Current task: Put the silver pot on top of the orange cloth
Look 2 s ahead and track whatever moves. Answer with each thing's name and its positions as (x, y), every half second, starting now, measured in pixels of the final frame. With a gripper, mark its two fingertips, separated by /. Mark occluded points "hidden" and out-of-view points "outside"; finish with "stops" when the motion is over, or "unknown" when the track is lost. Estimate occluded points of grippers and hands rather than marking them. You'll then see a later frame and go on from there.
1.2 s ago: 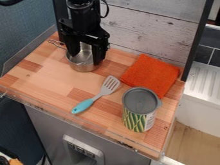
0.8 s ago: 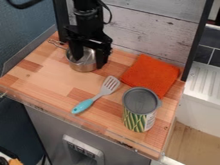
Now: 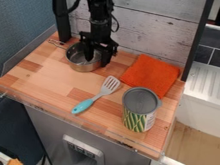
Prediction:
silver pot with wire handle: (82, 56) (85, 55) (109, 55) (130, 64) (140, 73)
black robot gripper: (89, 61)/(103, 67) (99, 64)/(103, 68) (125, 62)/(129, 67) (147, 73)/(150, 77) (155, 85)/(159, 89)

